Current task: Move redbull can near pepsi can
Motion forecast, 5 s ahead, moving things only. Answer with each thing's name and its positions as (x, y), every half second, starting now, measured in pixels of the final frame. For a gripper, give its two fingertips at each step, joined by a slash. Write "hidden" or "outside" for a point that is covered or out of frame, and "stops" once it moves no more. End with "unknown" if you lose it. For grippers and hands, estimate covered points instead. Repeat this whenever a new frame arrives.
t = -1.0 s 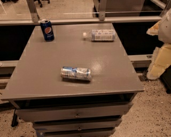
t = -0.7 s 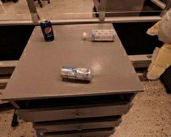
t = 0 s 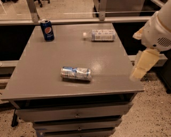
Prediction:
silver and blue Red Bull can: (76, 74) (76, 74) (76, 74) (76, 74) (76, 74) (76, 70) (74, 65) (71, 57) (71, 55) (64, 49) (57, 41)
robot gripper: (134, 79)/(134, 37) (113, 83)/(116, 43) (95, 86)/(101, 49) (82, 86)/(90, 53) (76, 85)/(83, 58) (75, 78)/(79, 63) (73, 72)/(77, 58) (70, 64)/(74, 50) (69, 63)/(73, 48) (64, 56)/(67, 42) (57, 48)/(60, 35)

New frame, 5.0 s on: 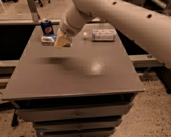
silver and blue Red Bull can: (57, 41) (52, 40) stops
robot gripper: (57, 48)/(60, 35) (54, 46)/(55, 34) (54, 46)/(55, 35) (54, 46)/(55, 35) (53, 45)/(55, 35) (54, 47)/(54, 33) (55, 53)/(54, 28) (60, 52)/(63, 25) (64, 52)/(71, 22) (72, 56)/(83, 26) (81, 59)/(95, 30)

